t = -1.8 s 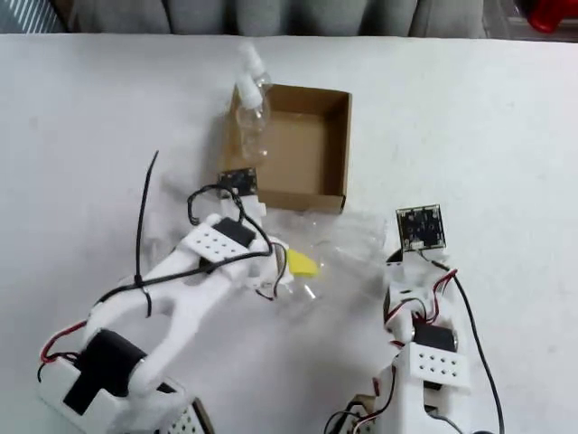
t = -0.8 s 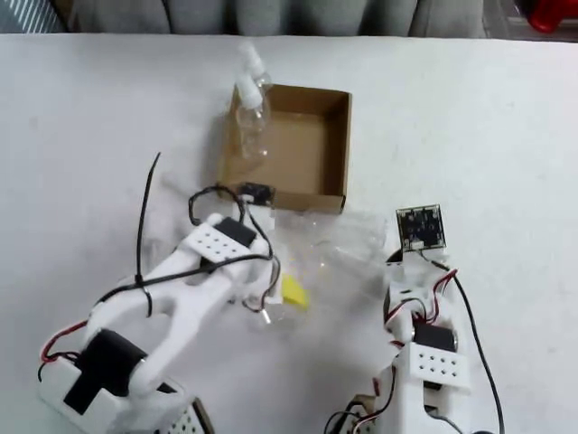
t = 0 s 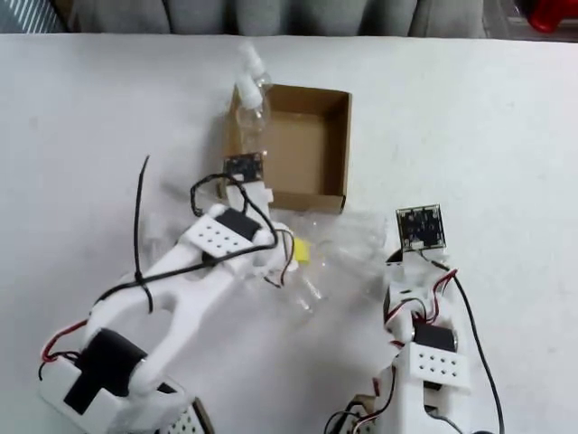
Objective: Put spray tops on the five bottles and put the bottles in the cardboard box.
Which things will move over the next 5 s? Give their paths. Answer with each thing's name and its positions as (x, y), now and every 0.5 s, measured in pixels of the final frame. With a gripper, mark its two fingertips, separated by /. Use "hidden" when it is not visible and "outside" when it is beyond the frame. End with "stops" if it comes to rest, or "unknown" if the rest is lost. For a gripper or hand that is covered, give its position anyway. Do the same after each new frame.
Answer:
clear plastic bottle: (292, 280) (285, 280) (281, 280) (285, 280) (286, 280) (274, 284) (280, 278) (285, 275) (285, 275) (284, 276) (274, 280)
left gripper: (271, 272)/(309, 259) (266, 266)/(300, 259) (263, 262)/(294, 260) (262, 267)/(312, 268) (263, 265)/(318, 268) (263, 266)/(294, 270) (267, 260)/(296, 269) (269, 256)/(315, 267) (270, 259)/(316, 271) (270, 257)/(312, 265) (262, 259)/(298, 267)

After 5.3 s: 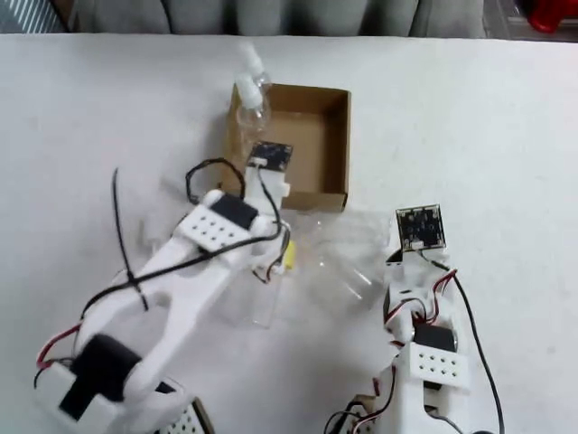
clear plastic bottle: (269, 282) (211, 268) (132, 269) (86, 270) (83, 266) (88, 272) stops
left gripper: (258, 259)/(291, 268) (195, 249)/(230, 247) (108, 258)/(141, 242) (59, 266)/(85, 242) (56, 265)/(79, 239) (61, 268)/(83, 241) stops
right gripper: (390, 262)/(403, 253) (390, 262)/(403, 253) (390, 263)/(402, 254) (388, 265)/(401, 256) (383, 258)/(395, 250) (334, 263)/(345, 253) (260, 260)/(271, 247) (223, 247)/(238, 232) (200, 232)/(222, 215) (192, 233)/(218, 213) (186, 241)/(213, 221)

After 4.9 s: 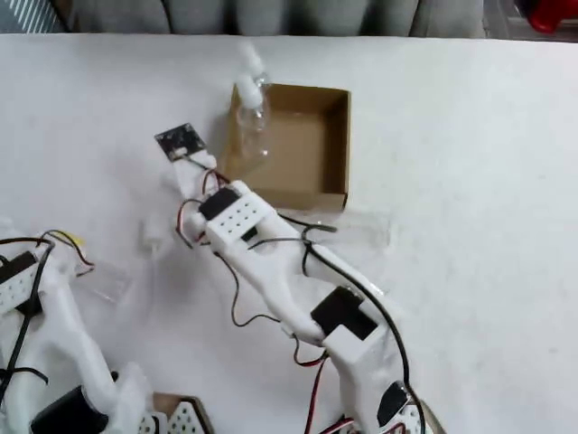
white spray top: (193, 242) (193, 242) hidden hidden hidden hidden hidden hidden (483, 309) hidden hidden
right gripper: (187, 241)/(214, 221) (183, 243)/(206, 227) (187, 242)/(202, 230) (226, 231)/(240, 220) (340, 256)/(356, 252) (454, 281)/(471, 285) (466, 284)/(483, 288) (477, 291)/(494, 297) (481, 306)/(495, 314) (474, 306)/(489, 314) (471, 312)/(486, 320)

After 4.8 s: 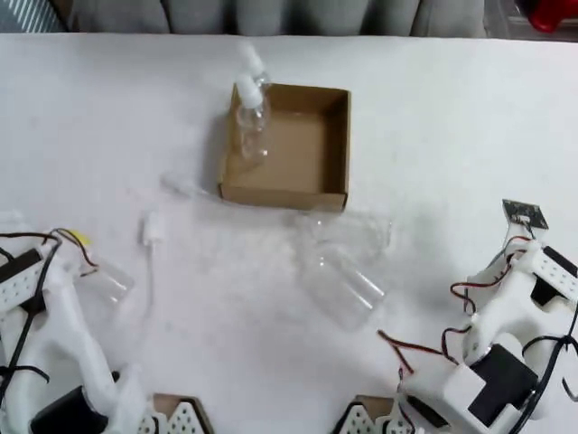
clear plastic bottle: (95, 271) (95, 271) (122, 261) (181, 241) (239, 222) (234, 220) (228, 218) (220, 212) (215, 207) stops
white spray top: hidden hidden hidden hidden hidden hidden (348, 99) (312, 117) (261, 119) (233, 96) (224, 94)
left gripper: (67, 267)/(89, 241) (67, 267)/(89, 241) (96, 253)/(122, 232) (158, 224)/(194, 217) (221, 195)/(266, 202) (217, 195)/(262, 206) (212, 195)/(258, 210) (204, 189)/(251, 201) (198, 183)/(244, 190) stops
right gripper: (470, 310)/(485, 318) (474, 314)/(488, 323) (468, 308)/(484, 315) (459, 282)/(476, 286) (449, 256)/(468, 256) (398, 191)/(428, 188) (347, 126)/(389, 121) (290, 124)/(339, 113) (241, 131)/(288, 114) (214, 100)/(255, 85) (205, 98)/(242, 83)

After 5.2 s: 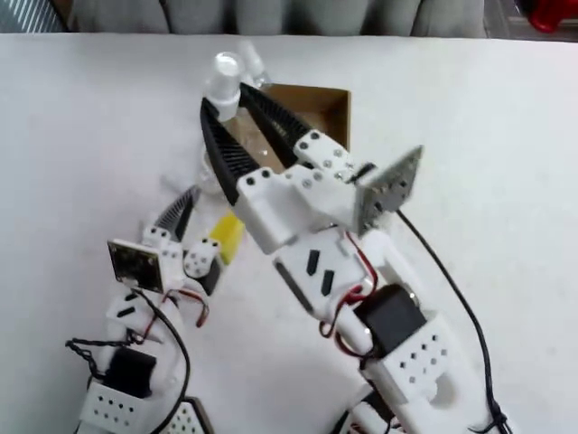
clear plastic bottle: (215, 207) (215, 207) (215, 207) (215, 208) (216, 208) (215, 207) (212, 205) (212, 205) (212, 205) (203, 203) (183, 197)
white spray top: (222, 94) (215, 96) (217, 133) (215, 148) (213, 156) (213, 164) (209, 162) (209, 164) (209, 163) (197, 162) (169, 157)
left gripper: (198, 184)/(244, 192) (198, 184)/(244, 192) (198, 184)/(244, 194) (198, 185)/(244, 195) (198, 185)/(243, 195) (198, 184)/(242, 195) (193, 184)/(238, 194) (193, 184)/(238, 194) (193, 184)/(238, 194) (184, 185)/(228, 191) (164, 187)/(208, 183)
right gripper: (203, 98)/(240, 83) (197, 100)/(231, 87) (201, 137)/(230, 125) (199, 153)/(227, 140) (208, 141)/(231, 131) (226, 115)/(239, 108) (215, 120)/(225, 116) (199, 134)/(209, 129) (213, 143)/(223, 139) (251, 176)/(261, 172) (266, 219)/(275, 214)

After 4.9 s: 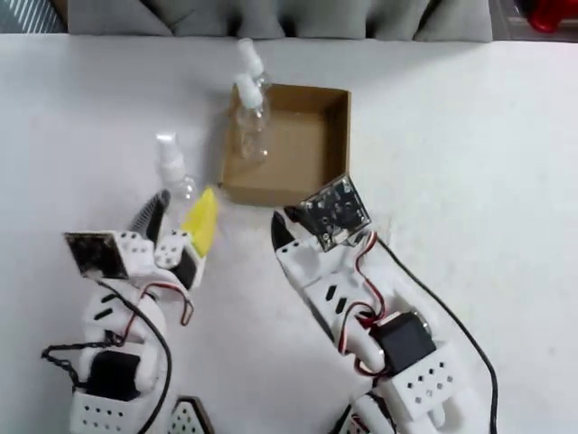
clear plastic bottle: (184, 199) (178, 190) (178, 186) (187, 190) (205, 201) (223, 212) (226, 207) (214, 192) (205, 169) (206, 146) (215, 136)
white spray top: (172, 160) (156, 145) (150, 139) (160, 146) (180, 162) (201, 179) (193, 192) (180, 190) (176, 163) (184, 129) (201, 108)
left gripper: (166, 189)/(210, 186) (156, 179)/(197, 169) (154, 175)/(193, 162) (161, 178)/(202, 168) (176, 188)/(223, 184) (191, 198)/(243, 200) (188, 200)/(243, 200) (169, 193)/(229, 185) (162, 168)/(222, 160) (173, 138)/(227, 135) (189, 121)/(238, 119)
right gripper: (275, 211)/(285, 207) (226, 250)/(235, 244) (198, 271)/(205, 263) (191, 274)/(199, 265) (198, 269)/(205, 260) (204, 263)/(212, 254) (224, 250)/(233, 242) (235, 240)/(243, 235) (271, 217)/(279, 215) (317, 189)/(326, 190) (315, 184)/(324, 184)

